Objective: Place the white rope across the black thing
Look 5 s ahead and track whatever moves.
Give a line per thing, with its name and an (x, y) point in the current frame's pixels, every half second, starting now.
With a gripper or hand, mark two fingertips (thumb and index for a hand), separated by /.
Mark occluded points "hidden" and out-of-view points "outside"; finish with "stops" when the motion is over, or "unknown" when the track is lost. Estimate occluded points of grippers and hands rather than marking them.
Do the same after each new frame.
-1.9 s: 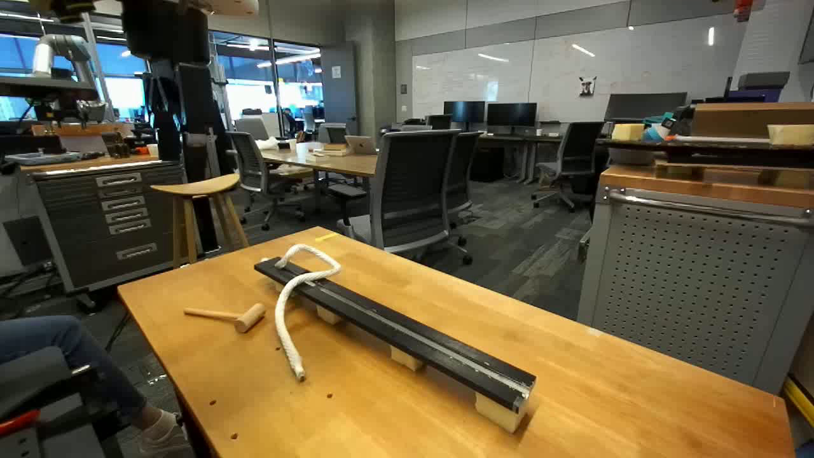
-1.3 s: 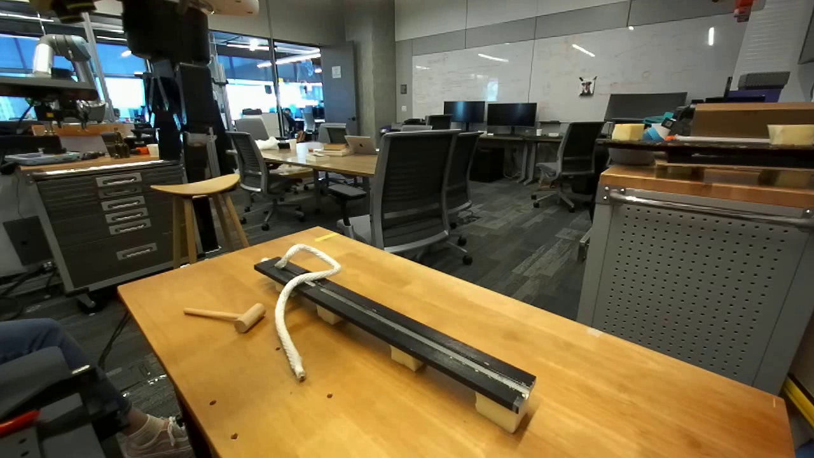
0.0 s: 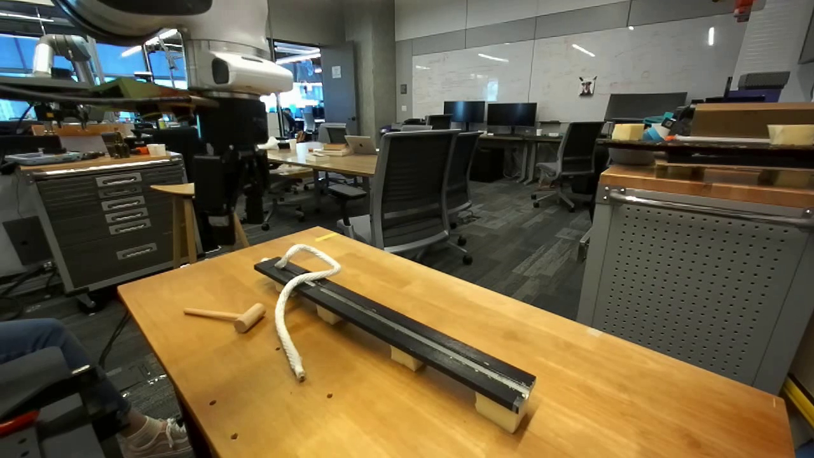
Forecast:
human hand: outside outside (6, 211)/(23, 218) outside (3, 248)/(17, 254) (4, 264)/(19, 268) (3, 271)/(18, 276) (1, 277)/(12, 282) (0, 280)/(8, 286) (1, 266)/(11, 275) (2, 249)/(15, 262)
gripper: (229, 242)/(255, 223) (237, 246)/(264, 229) (240, 255)/(271, 235) (252, 290)/(290, 265) (240, 315)/(282, 293) (258, 337)/(301, 317) (266, 348)/(309, 330) (264, 356)/(310, 341) (272, 361)/(299, 353) (284, 360)/(290, 358) (288, 357)/(293, 355)

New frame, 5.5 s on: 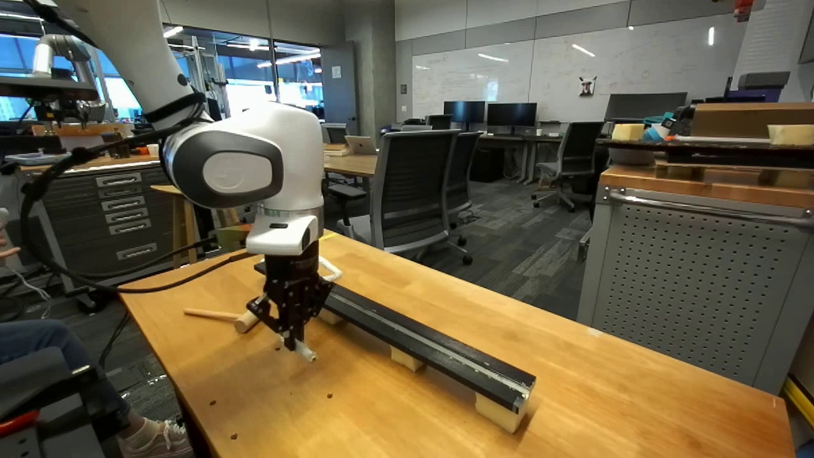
white rope: (296, 293) (318, 291) (342, 291) (364, 294) (374, 302) (383, 314) (388, 326) (394, 328) (396, 327) (399, 324) (401, 323)
human hand: (3, 234)/(19, 249) (30, 225)/(49, 228) (65, 223)/(84, 219) (102, 234)/(119, 230) (119, 248)/(138, 244) (131, 263)/(152, 260) (132, 280)/(153, 278) (132, 289)/(153, 288) (134, 286)/(155, 284) (131, 283)/(152, 282) (125, 283)/(146, 282)
gripper: (292, 347)/(297, 344) (331, 323)/(336, 320) (370, 299)/(375, 295) (419, 289)/(424, 285) (437, 300)/(442, 296) (449, 317)/(453, 313) (458, 349)/(462, 345) (471, 374)/(475, 370) (474, 375)/(478, 371) (481, 367)/(484, 363) (483, 364)/(486, 360)

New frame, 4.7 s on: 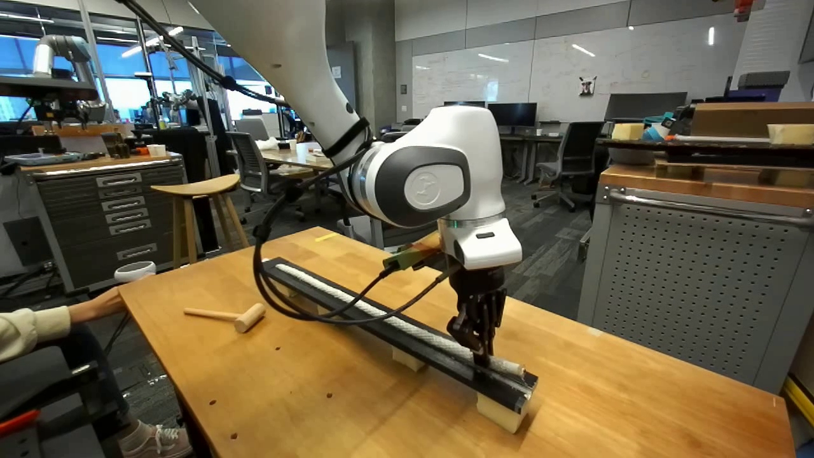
white rope: (401, 323) (402, 323) (395, 320) (387, 317) (379, 314) (387, 319) (395, 323) stops
human hand: (130, 282)/(150, 281) (123, 284)/(144, 282) (107, 283)/(128, 280) (90, 282)/(110, 277) (74, 281)/(93, 275) (97, 284)/(117, 281) (116, 286)/(137, 285) (111, 283)/(132, 278) (99, 269)/(121, 263) outside outside
gripper: (482, 365)/(486, 361) (483, 364)/(486, 360) (484, 362)/(487, 358) (478, 353)/(481, 349) (456, 353)/(459, 348) (457, 363)/(460, 359) (475, 367)/(478, 363) (476, 370)/(482, 361) (470, 381)/(491, 349) (441, 359)/(459, 324) (375, 302)/(382, 279)

